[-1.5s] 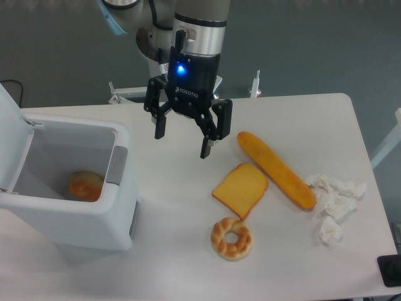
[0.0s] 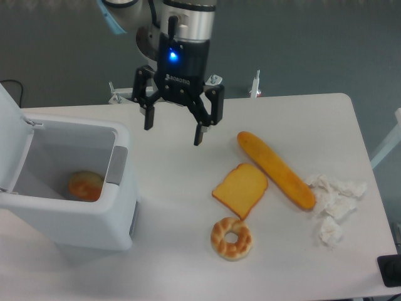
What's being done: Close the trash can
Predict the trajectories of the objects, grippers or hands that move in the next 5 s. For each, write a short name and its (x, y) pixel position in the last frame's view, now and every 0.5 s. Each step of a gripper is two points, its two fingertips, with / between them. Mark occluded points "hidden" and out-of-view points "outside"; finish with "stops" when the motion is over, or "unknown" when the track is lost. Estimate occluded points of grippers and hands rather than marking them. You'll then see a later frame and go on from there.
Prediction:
white trash can lid: (1, 135) (1, 135) (1, 135) (1, 135) (1, 135) (1, 135) (1, 135) (1, 135) (4, 134) (14, 136) (33, 144)
gripper: (196, 141)/(151, 127) (146, 129)/(91, 114) (79, 95)/(19, 71) (10, 54)/outside outside outside outside outside outside outside (21, 134)/outside

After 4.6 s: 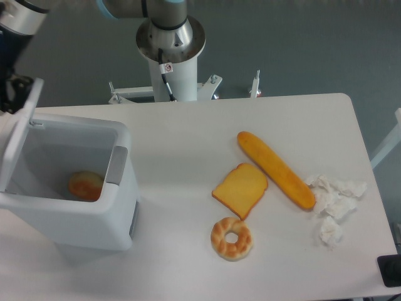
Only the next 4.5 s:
white trash can lid: (16, 136) (38, 146) (45, 152) (51, 156) (55, 159) stops
gripper: outside (30, 137)/outside (59, 147)/(8, 121) (77, 160)/(29, 136) (93, 171)/(47, 149) (96, 172)/(49, 150) (99, 171)/(54, 150) (99, 166)/(51, 144) (152, 159)/(102, 139) (248, 152)/(199, 144)

